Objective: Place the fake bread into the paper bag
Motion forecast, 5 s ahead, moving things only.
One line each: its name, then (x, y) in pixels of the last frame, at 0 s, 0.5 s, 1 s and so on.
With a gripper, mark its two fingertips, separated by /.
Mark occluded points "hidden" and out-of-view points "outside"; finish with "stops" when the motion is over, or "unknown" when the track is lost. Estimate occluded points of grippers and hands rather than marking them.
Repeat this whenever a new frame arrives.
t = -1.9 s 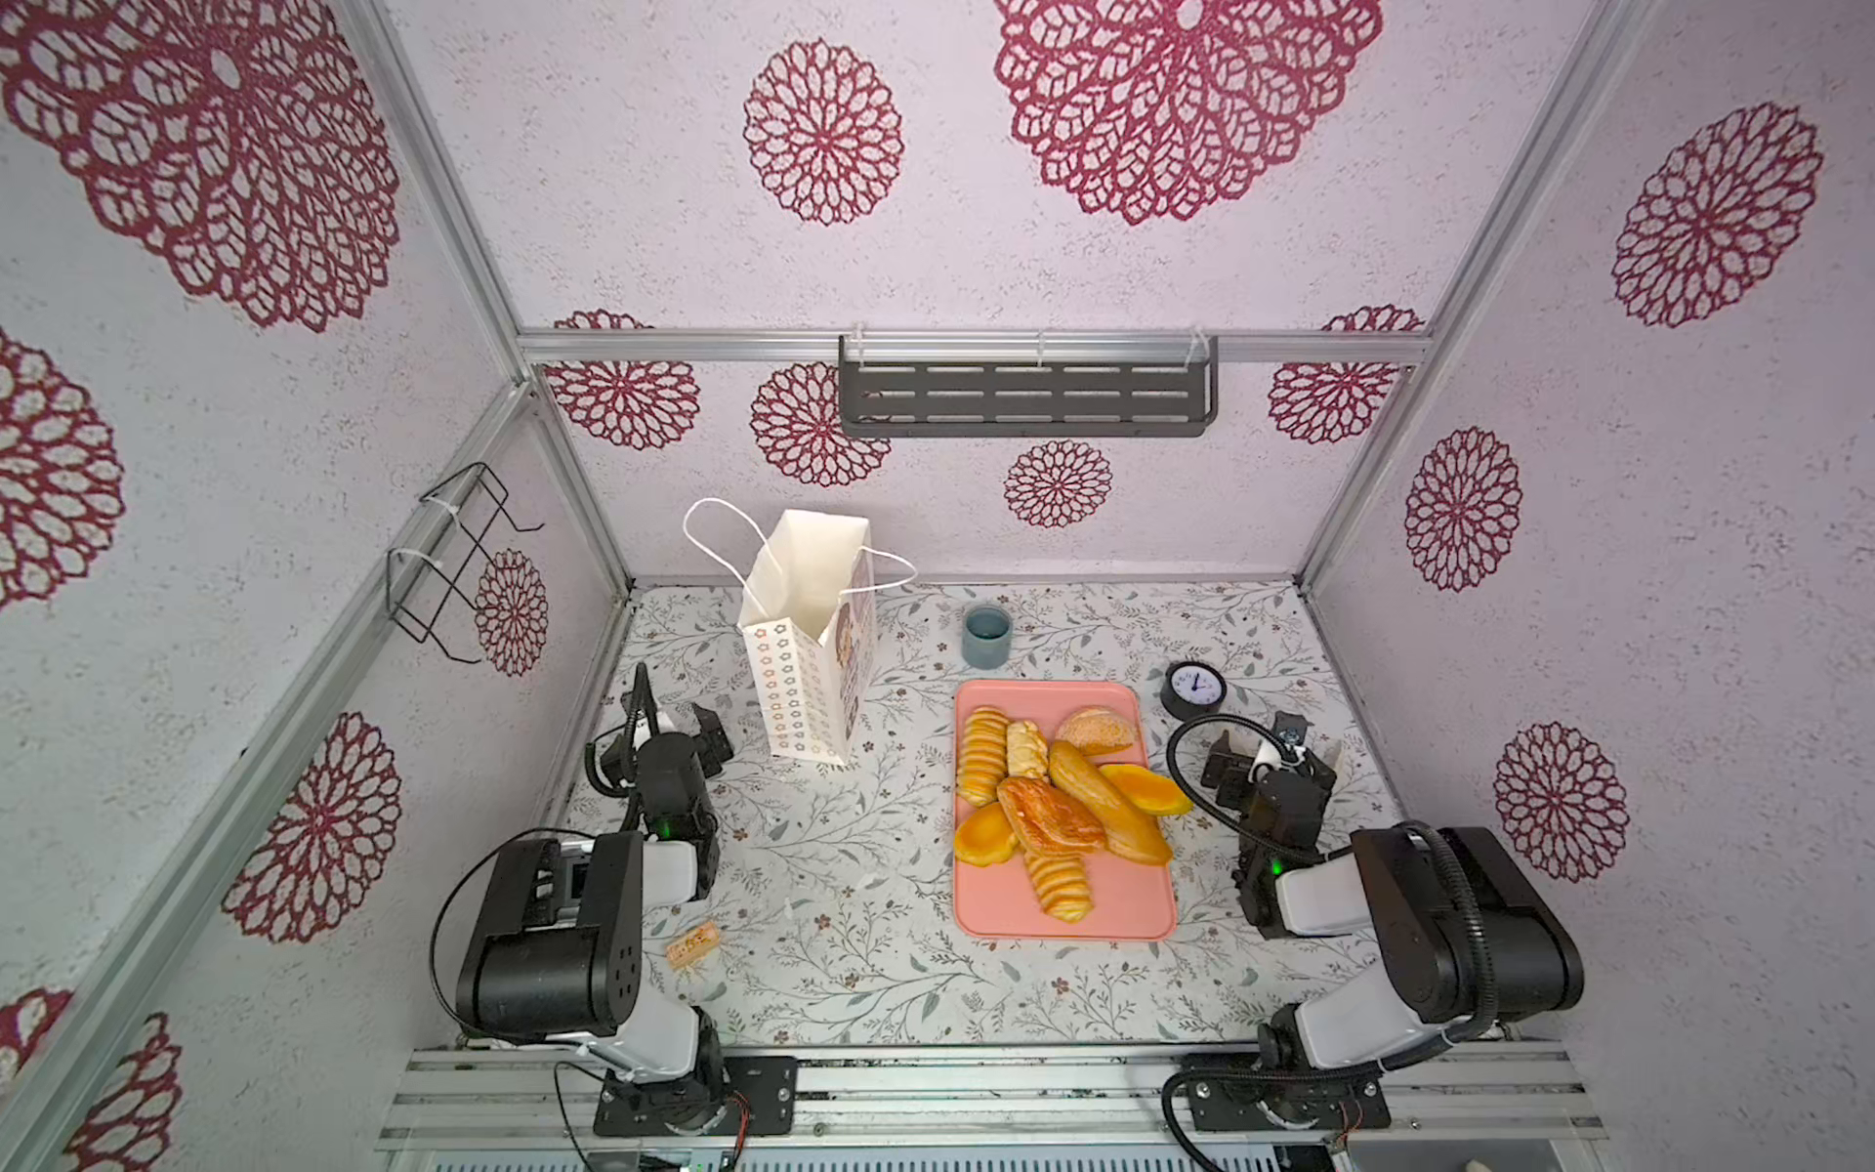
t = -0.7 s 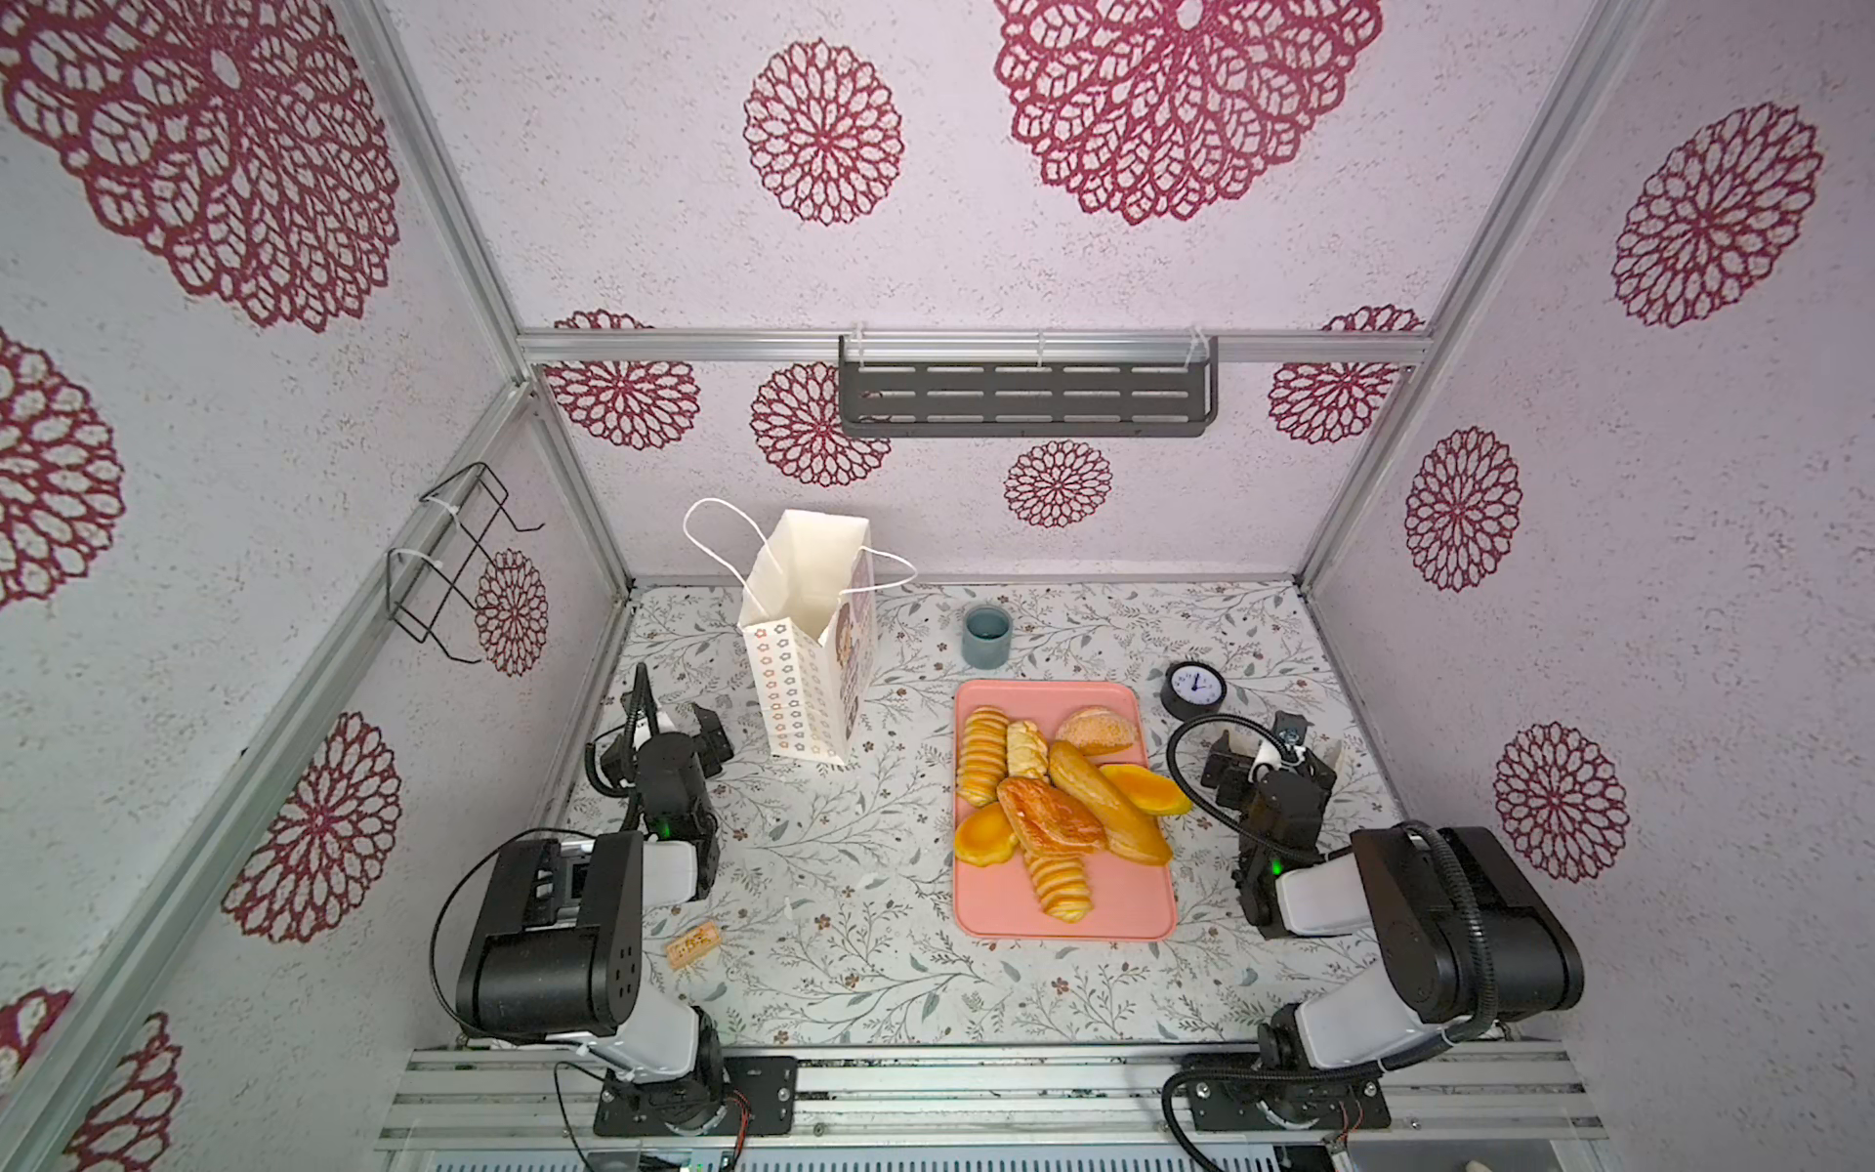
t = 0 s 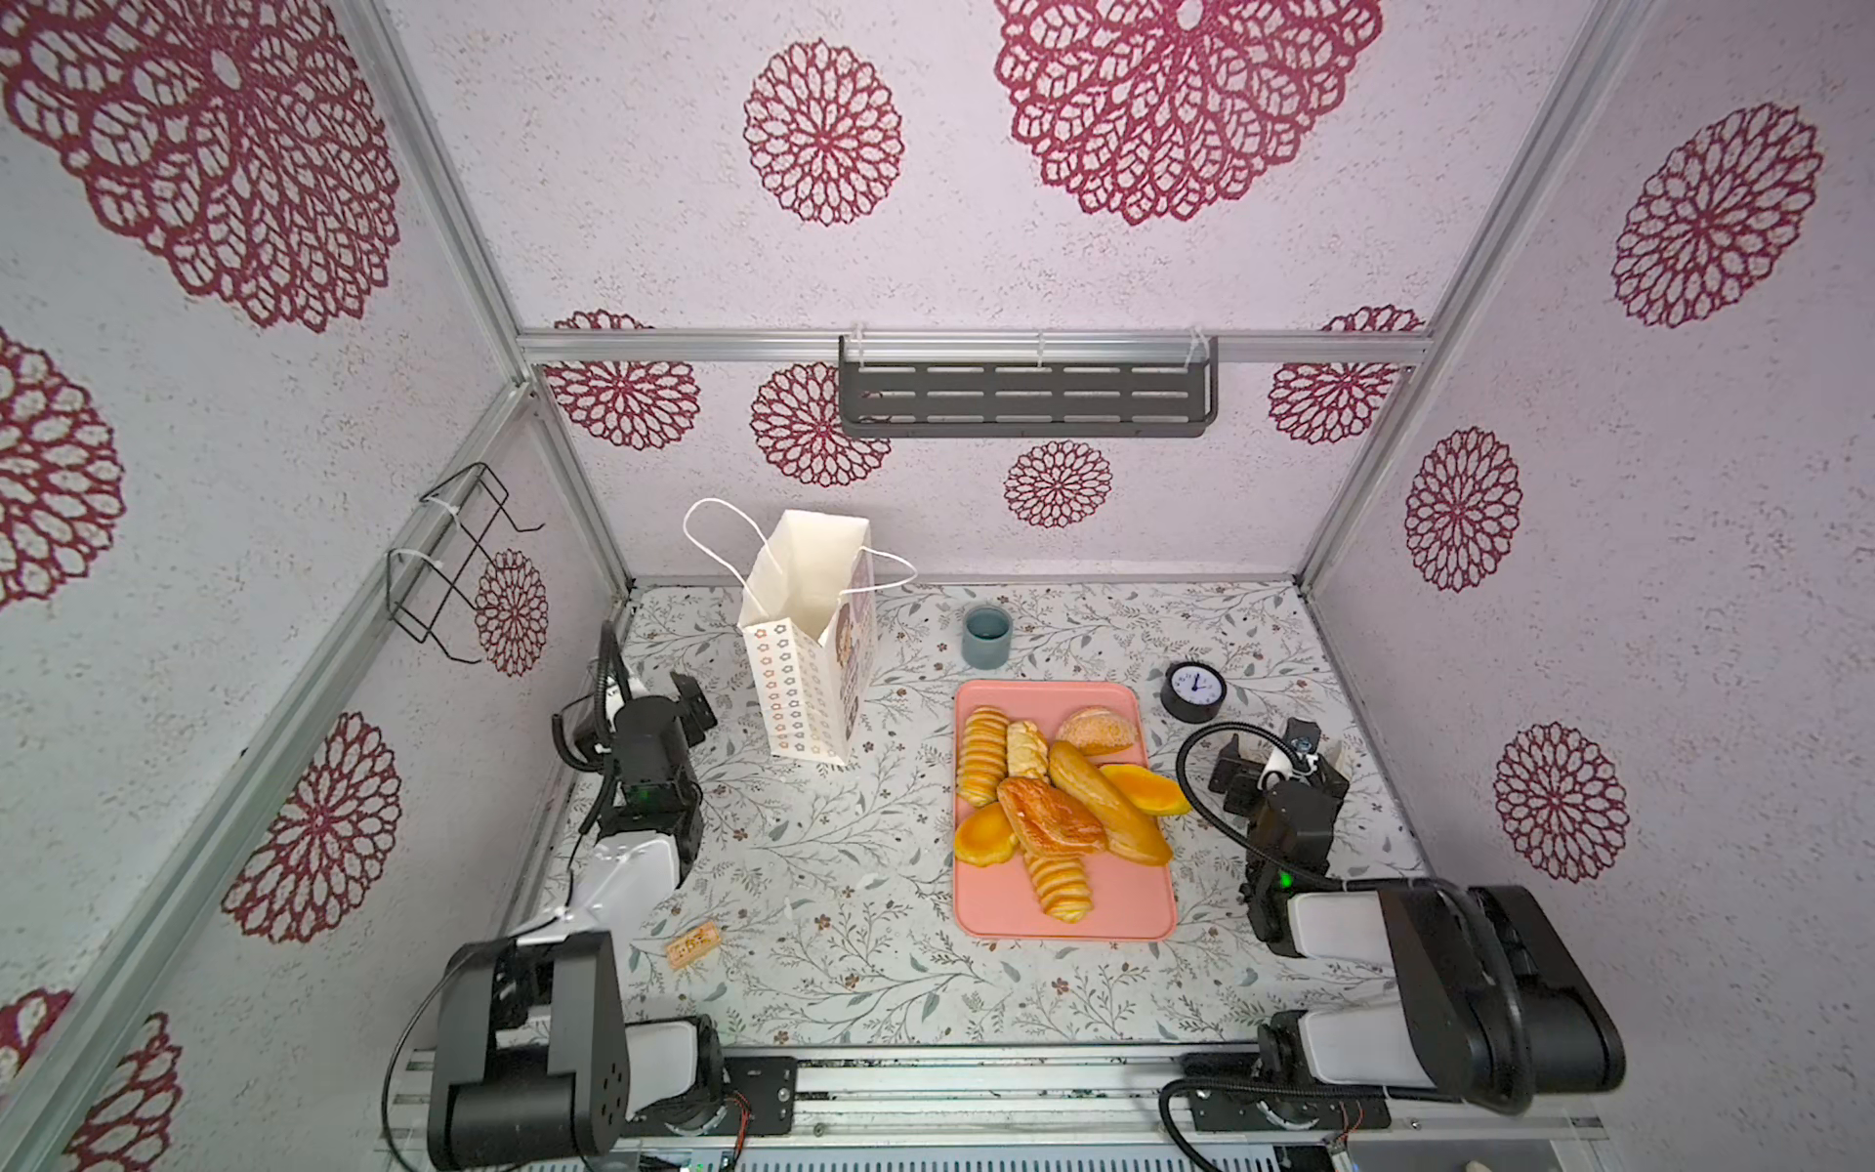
white paper bag: (809, 636) (809, 636) (809, 636) (809, 636) (809, 639) (821, 693) (833, 732) stops
robot's left gripper: (597, 712)/(671, 677) (569, 636)/(647, 584) (712, 609)/(783, 591) (732, 598)/(786, 588) (773, 606)/(775, 606) (769, 675)/(771, 674) (783, 730)/(807, 719) (743, 704)/(816, 670) (700, 696)/(781, 663) (732, 689)/(811, 659) (741, 694)/(818, 663)
robot's right gripper: (1236, 738)/(1315, 757) (1258, 674)/(1308, 695) (1110, 691)/(1155, 696) (1113, 712)/(1151, 716) (1122, 712)/(1158, 717) (1146, 707)/(1202, 716) (1222, 726)/(1285, 752) (1263, 791)/(1328, 832) (1254, 808)/(1308, 847) (1210, 806)/(1261, 837) (1223, 776)/(1277, 808)

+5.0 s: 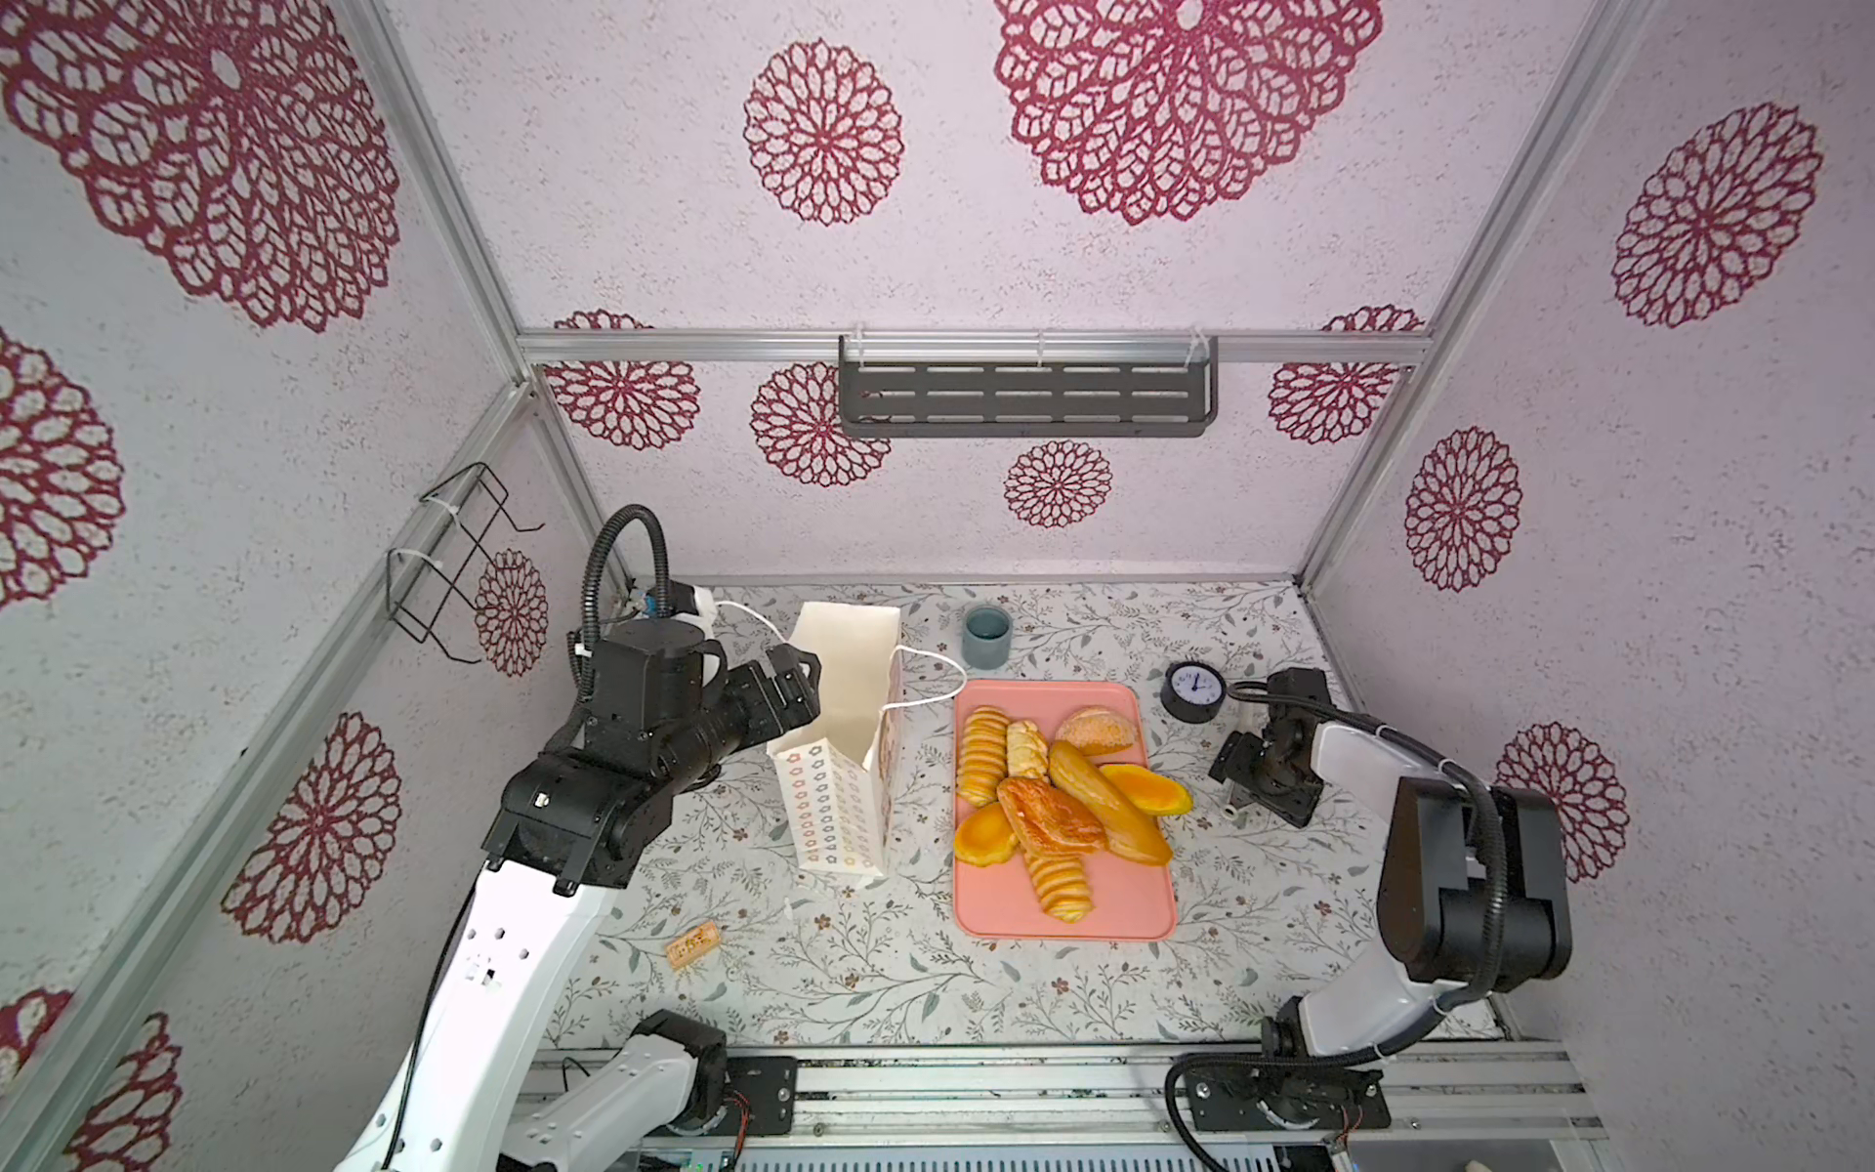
white-tipped tongs: (1263, 774) (1263, 765) (1271, 762) (1256, 745) (1195, 703) (1168, 754) (1134, 790) (1110, 794) (1096, 806) (1075, 823) (1066, 838)
robot's left gripper: (741, 694)/(818, 663) (737, 695)/(814, 665) (734, 695)/(813, 665) (777, 640)/(868, 627) (914, 639)/(1001, 634) (816, 621)/(912, 608) (682, 694)/(777, 667) (705, 717)/(796, 693) (671, 721)/(767, 696) (703, 762)/(792, 735) (718, 754)/(804, 726)
robot's right gripper: (1223, 776)/(1277, 808) (1231, 768)/(1287, 801) (1259, 777)/(1285, 793) (1264, 746)/(1281, 755) (1168, 729)/(1181, 732) (1169, 769)/(1184, 773) (1124, 821)/(1144, 820) (1118, 822)/(1146, 817) (1091, 841)/(1128, 828) (1079, 855)/(1124, 833) (1074, 868)/(1122, 841)

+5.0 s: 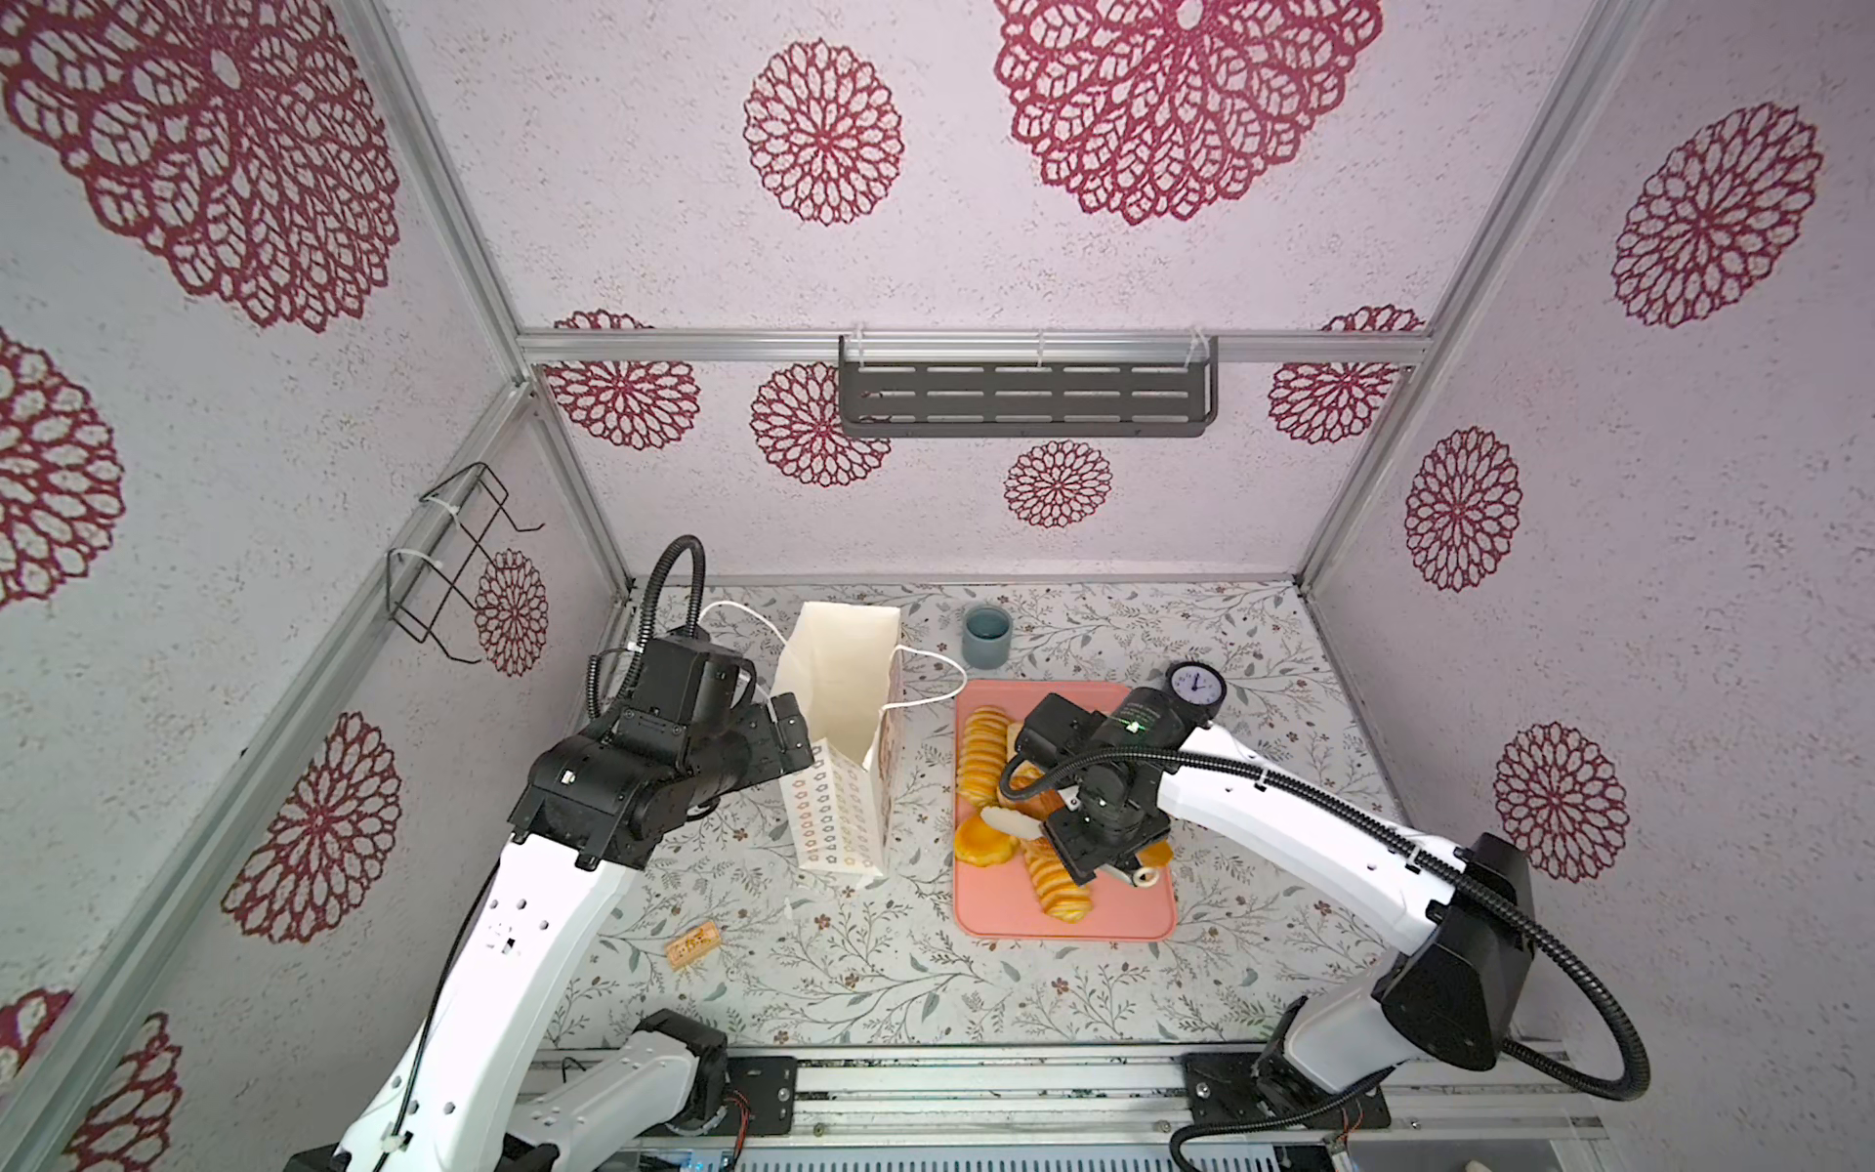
white-tipped tongs: (1066, 838) (1072, 834) (1077, 830) (1083, 822) (1095, 795) (1109, 711) (1046, 592) (933, 607) (918, 648) (921, 670) (926, 668)
flat glazed pastry: (1049, 809) (1049, 804) (1049, 800) (1049, 792) (1051, 761) (1057, 656) (979, 510) (867, 533) (855, 588) (851, 640) (841, 732)
robot's left gripper: (718, 754)/(804, 726) (726, 745)/(810, 715) (732, 740)/(814, 711) (728, 732)/(810, 701) (723, 720)/(799, 691) (745, 720)/(804, 698) (760, 721)/(800, 706) (774, 717)/(792, 710) stops
robot's right gripper: (1074, 868)/(1122, 841) (1075, 875)/(1120, 846) (1090, 870)/(1119, 852) (1091, 853)/(1113, 841) (1104, 822)/(1124, 814) (1113, 735)/(1134, 732) (1023, 619)/(1037, 618) (909, 624)/(920, 625) (908, 681)/(919, 682) (908, 704)/(923, 705) (901, 697)/(928, 698)

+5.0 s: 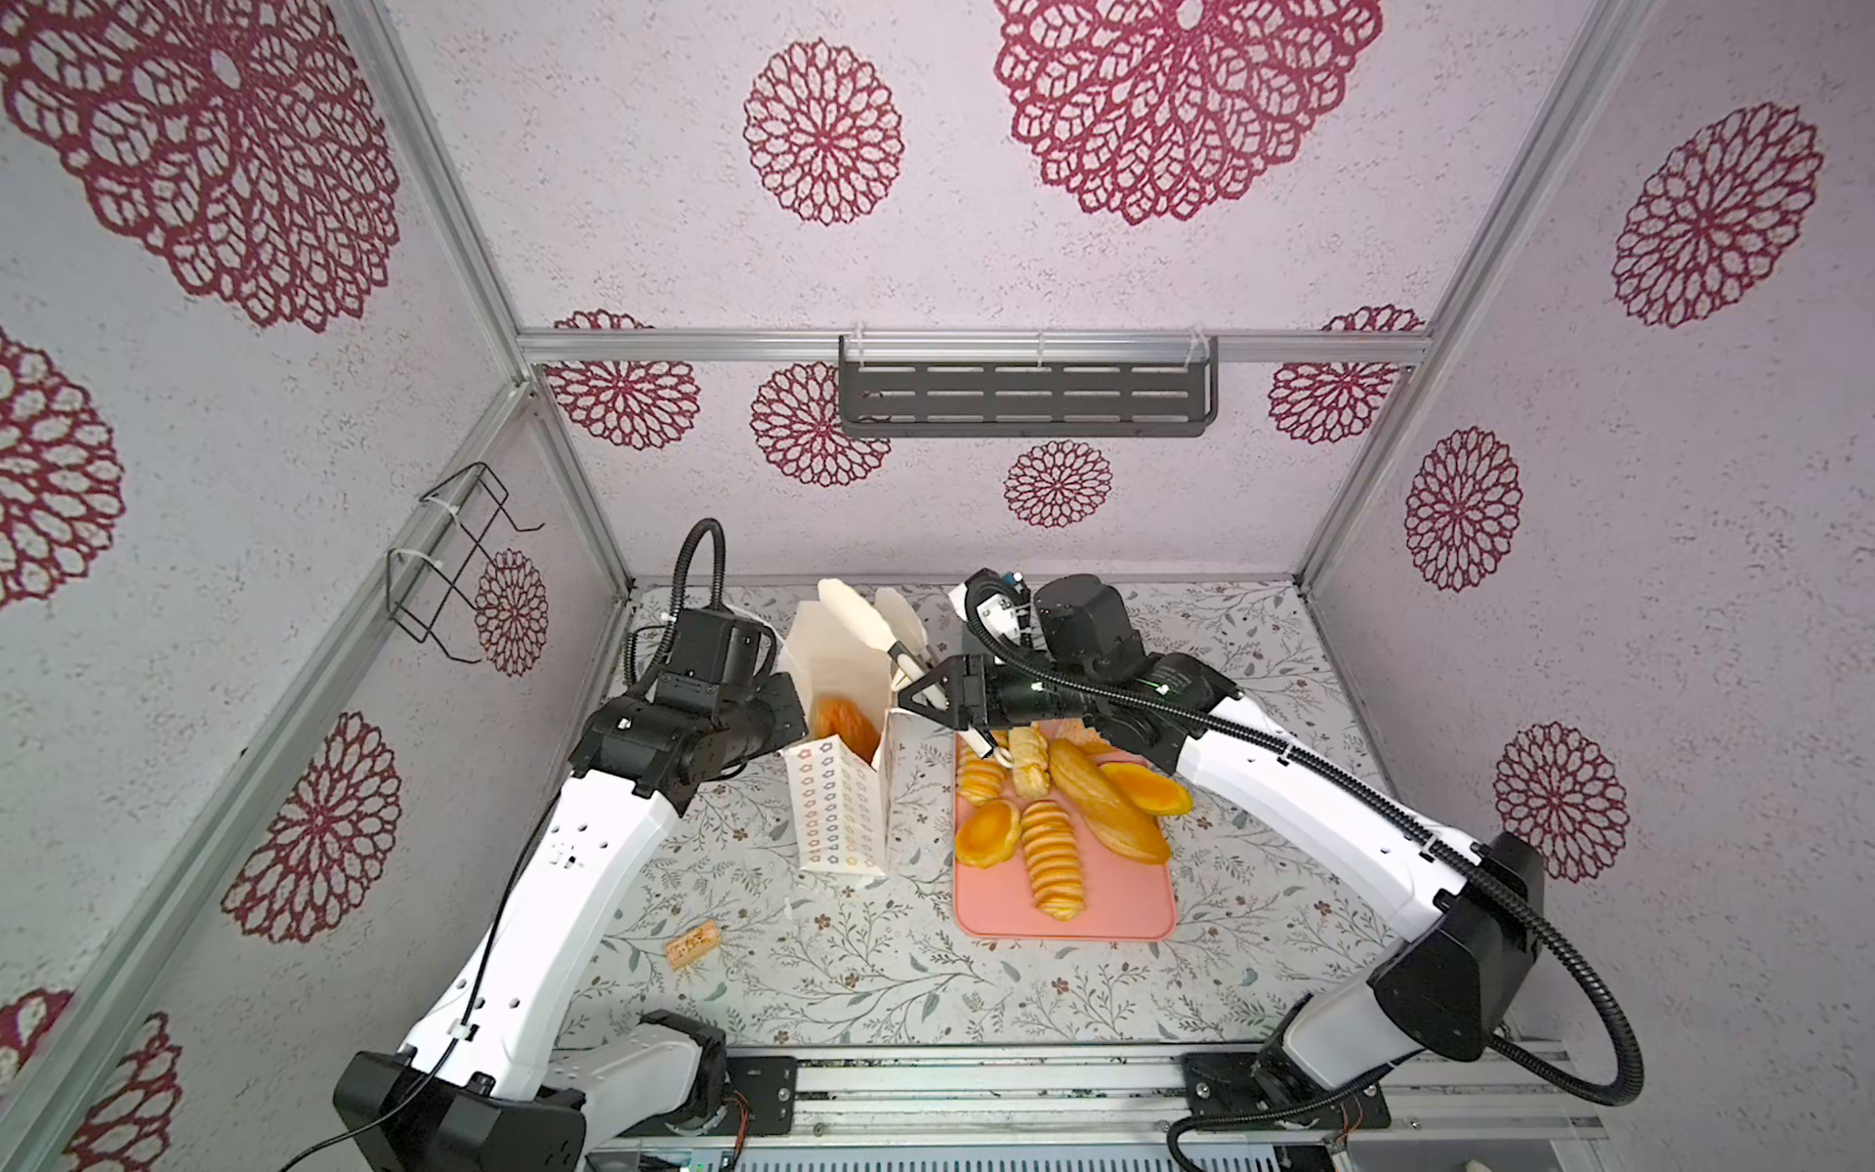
white-tipped tongs: (926, 668) (1014, 677) (1084, 754) (1103, 880) (1085, 908) (1079, 922) (1096, 929) (1113, 917) (1140, 829) (970, 689) (943, 686)
striped spiral bread: (1052, 858) (1052, 858) (1052, 858) (1052, 858) (1052, 858) (1052, 857) (1057, 848) (1066, 826) (1078, 691) (896, 565) (859, 586)
robot's left gripper: (783, 714)/(785, 713) (780, 715)/(787, 712) (753, 721)/(810, 699) (746, 723)/(819, 696) (742, 729)/(817, 702) (742, 732)/(817, 705) (742, 730)/(818, 703) (751, 724)/(813, 701) (763, 716)/(800, 703) (775, 717)/(791, 710) (781, 720)/(789, 716)
robot's right gripper: (901, 697)/(928, 698) (948, 682)/(976, 681) (1083, 801)/(1115, 800) (1105, 923)/(1149, 917) (1086, 951)/(1138, 939) (1078, 963)/(1126, 952) (1095, 967)/(1128, 960) (1119, 954)/(1145, 949) (1134, 845)/(1159, 842) (975, 709)/(998, 700) (938, 718)/(958, 709)

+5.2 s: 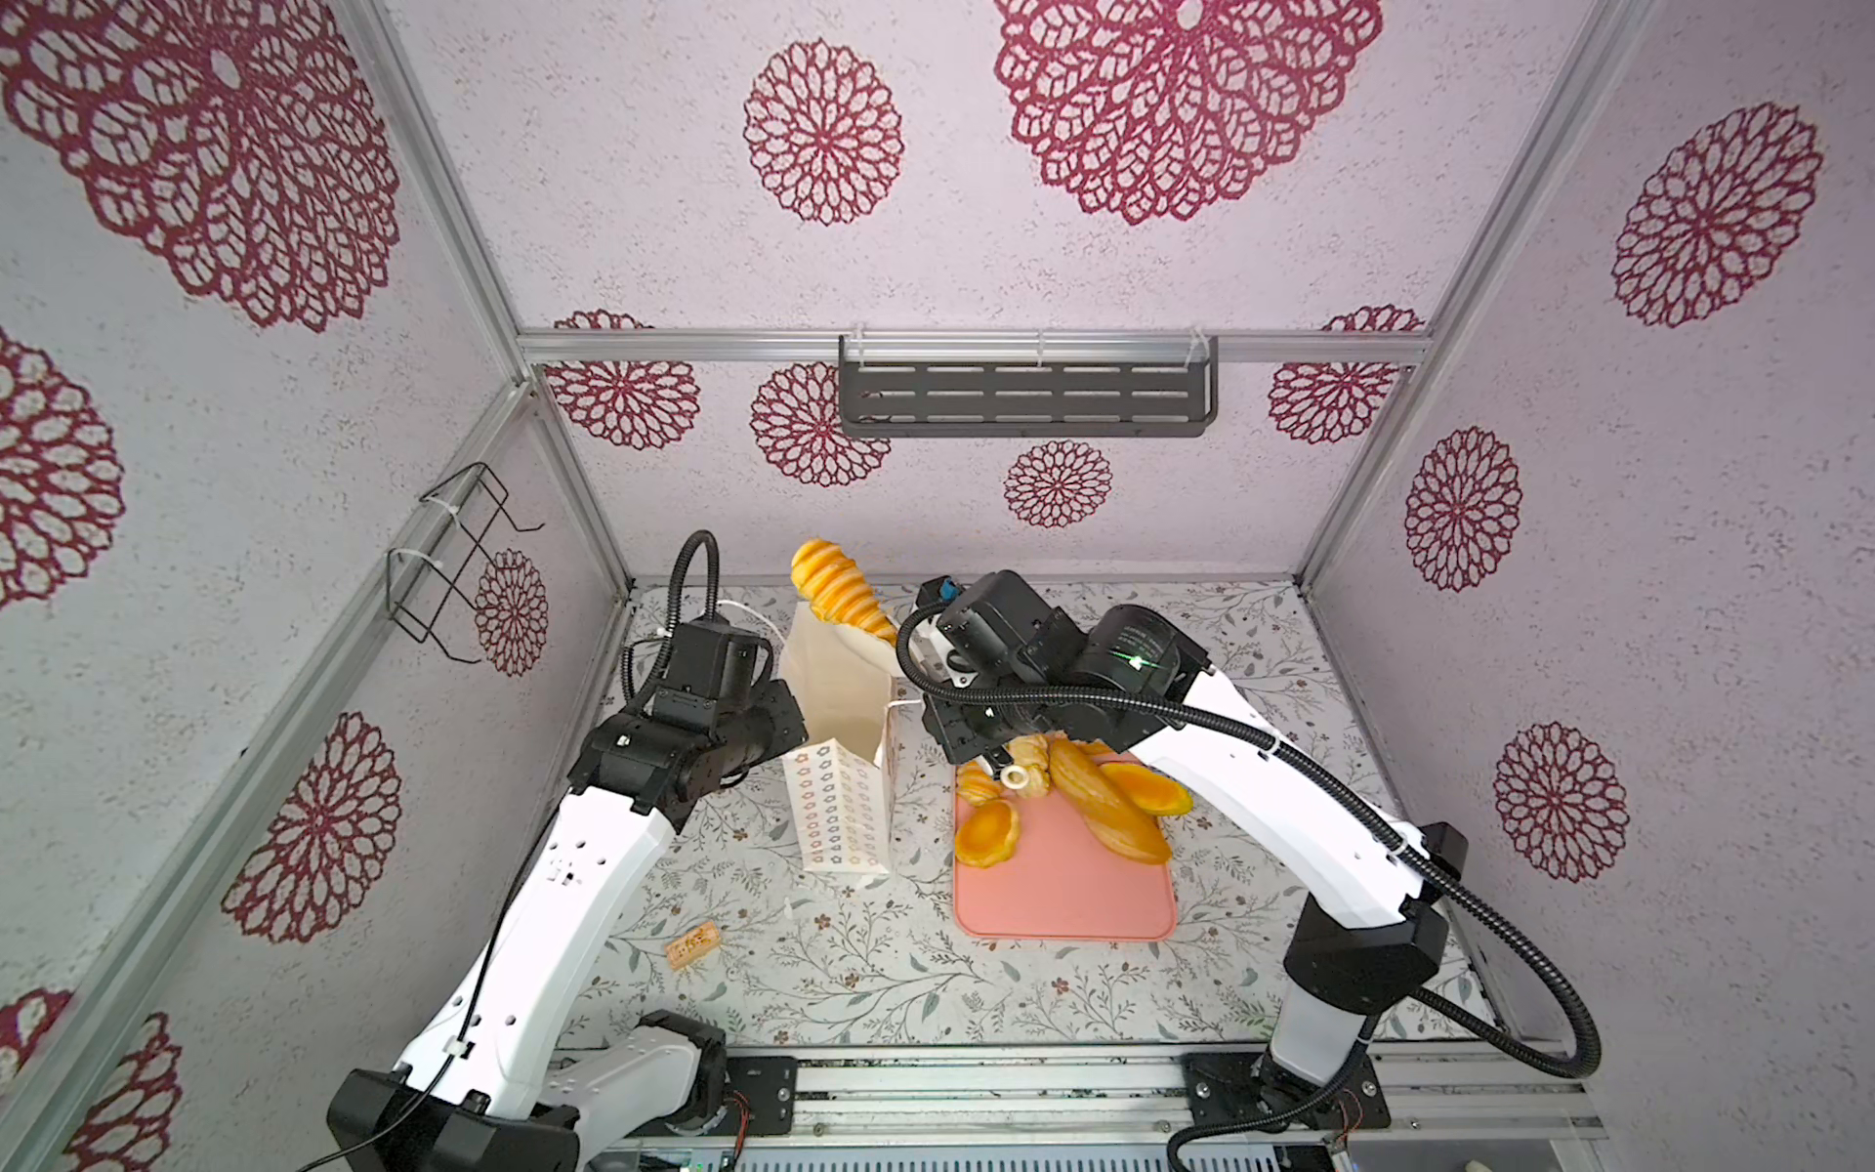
white-tipped tongs: (932, 686) (922, 693) (920, 706) (920, 716) (939, 703) (1023, 679) (1089, 763) (1093, 853) (1066, 867) (1055, 867) (1043, 867)
striped spiral bread: (844, 595) (838, 608) (841, 631) (850, 672) (829, 721) stops
robot's right gripper: (930, 721)/(950, 712) (918, 731)/(942, 721) (914, 745)/(943, 731) (916, 747)/(952, 730) (923, 740)/(958, 723) (1014, 710)/(1052, 697) (1090, 806)/(1126, 800) (1078, 887)/(1110, 885) (1056, 905)/(1088, 905) (1044, 906)/(1076, 907) (1034, 904)/(1064, 905)

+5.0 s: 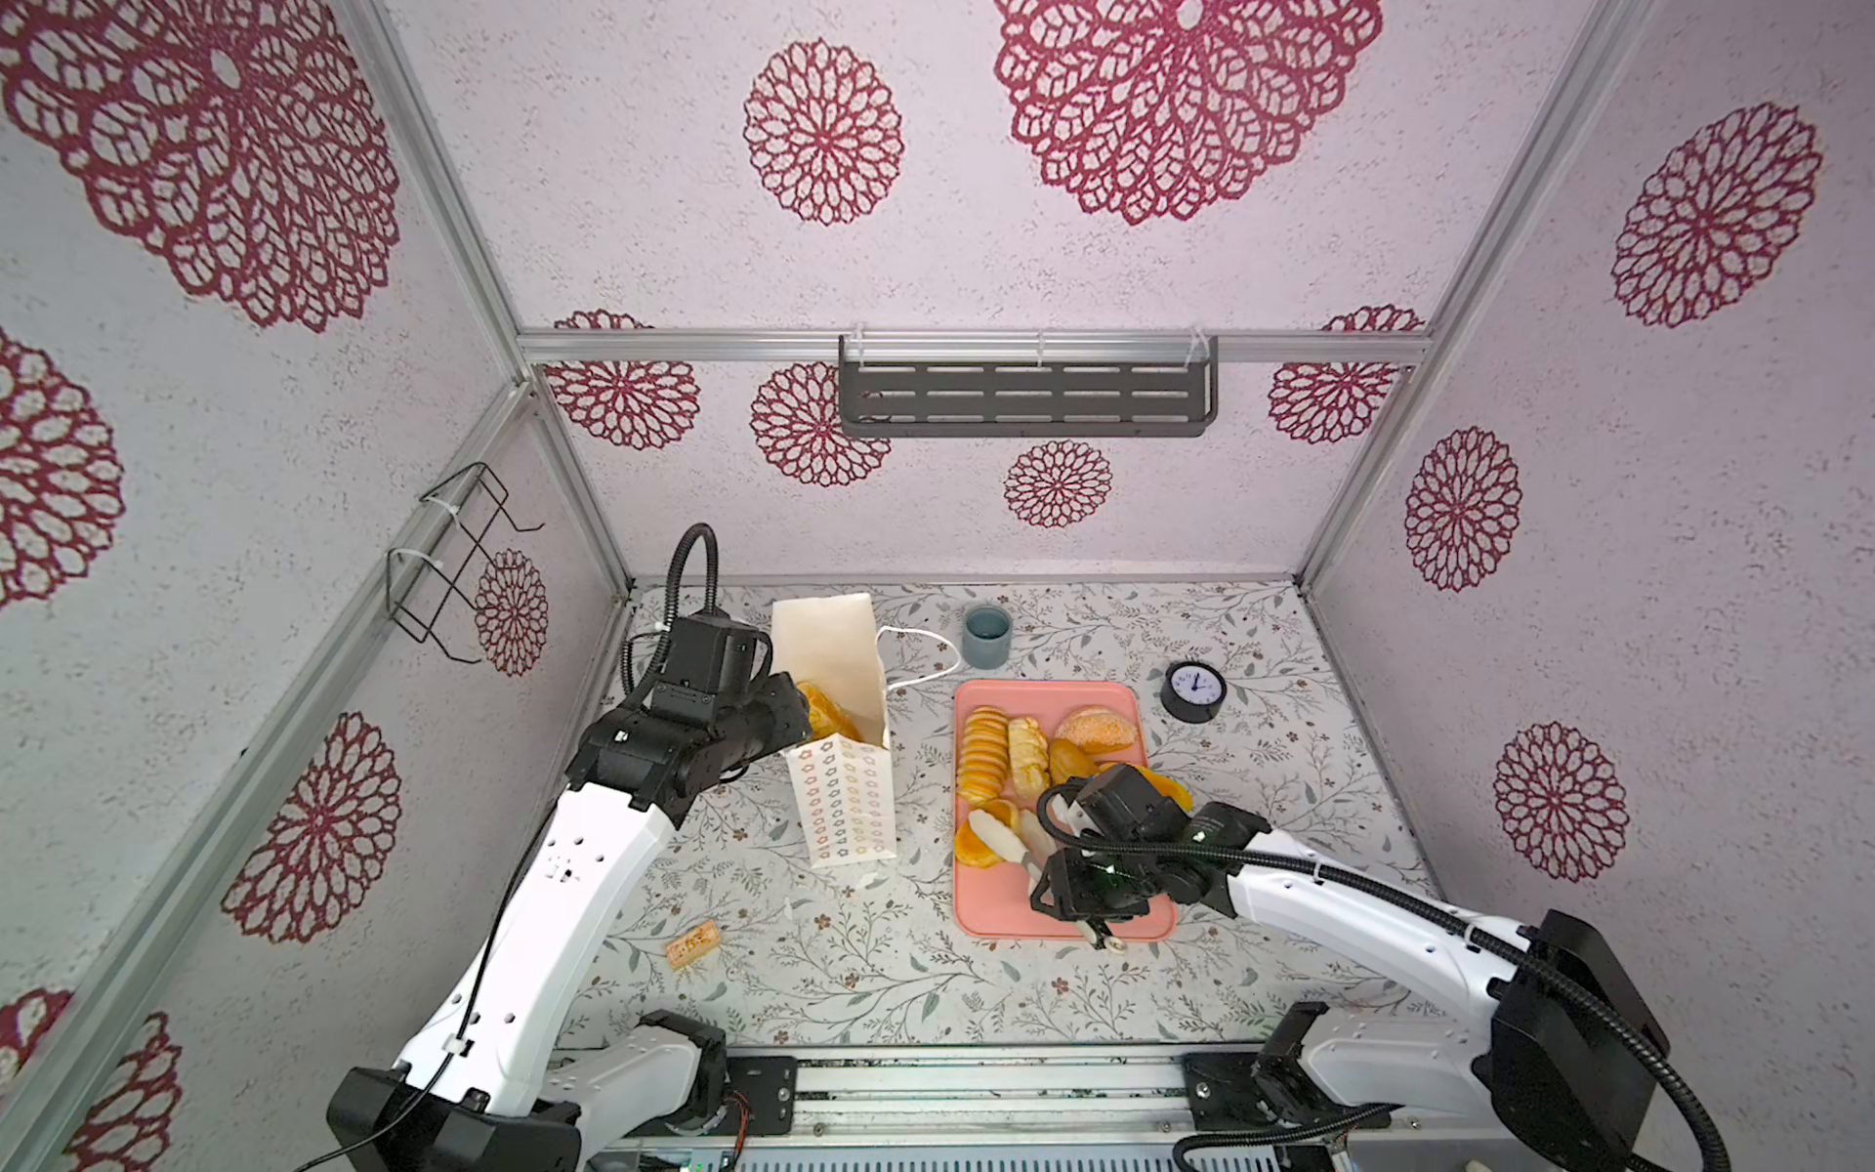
white-tipped tongs: (1043, 867) (1041, 868) (1053, 861) (1074, 815) (1083, 731) (1040, 668) (969, 645) (933, 663) (924, 675) (946, 657) (964, 642)
round orange tart: (987, 832) (988, 832) (997, 817) (1013, 754) (1026, 658) (977, 595) (896, 579) (859, 605) hidden hidden hidden
robot's right gripper: (1034, 904)/(1064, 905) (1034, 904)/(1056, 905) (1046, 902)/(1063, 903) (1059, 848)/(1077, 848) (1086, 754)/(1105, 752) (1028, 681)/(1046, 678) (960, 672)/(975, 670) (920, 692)/(936, 688) (914, 708)/(940, 700) (920, 699)/(948, 691) (1029, 667)/(1060, 662)

